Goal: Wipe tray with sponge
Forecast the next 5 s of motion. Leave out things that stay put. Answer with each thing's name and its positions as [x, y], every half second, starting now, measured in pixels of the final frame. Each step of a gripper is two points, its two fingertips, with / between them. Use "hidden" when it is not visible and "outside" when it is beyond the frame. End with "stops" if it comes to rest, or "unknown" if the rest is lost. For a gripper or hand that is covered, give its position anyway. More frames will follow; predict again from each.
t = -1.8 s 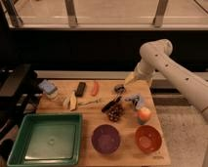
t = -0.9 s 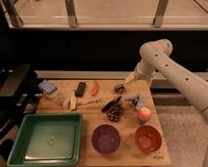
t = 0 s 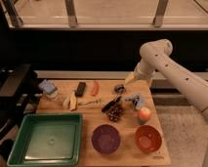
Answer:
robot's right gripper: [149, 87]/[127, 86] [145, 84]/[124, 85] [122, 77]/[104, 84] [110, 75]/[93, 83] [109, 74]/[92, 83] [93, 70]/[77, 81] [78, 69]/[65, 81] [72, 71]/[60, 83] [70, 72]/[58, 85] [62, 78]/[50, 90] [62, 83]/[51, 95]

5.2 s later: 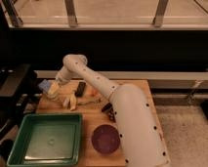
blue sponge: [47, 86] [48, 85] [48, 84] [49, 80] [51, 81] [48, 92] [49, 100] [47, 109] [46, 121] [45, 128] [45, 135]
robot's right gripper: [62, 85]/[53, 94] [58, 88]/[55, 90] [57, 88]/[56, 88] [59, 84]/[58, 85] [62, 85]/[62, 86] [60, 96]/[60, 97] [61, 104]/[60, 105] [59, 105]/[58, 106] [58, 121]/[58, 122] [58, 138]/[58, 139] [58, 138]/[58, 139]

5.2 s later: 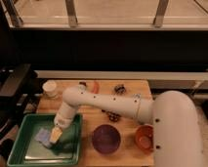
blue sponge: [45, 137] [49, 142] [54, 138] [51, 143] [48, 147] [53, 140] [57, 133] [47, 138] [53, 142] [58, 139] [51, 131]
robot's right gripper: [57, 139]/[56, 140] [60, 142]/[59, 144] [64, 140]/[64, 141] [58, 136]/[57, 137] [55, 147]/[55, 149] [70, 146]/[69, 147] [68, 132]/[67, 133] [57, 136]/[57, 137] [64, 150]/[63, 151] [71, 141]/[70, 142] [61, 129]/[61, 130]

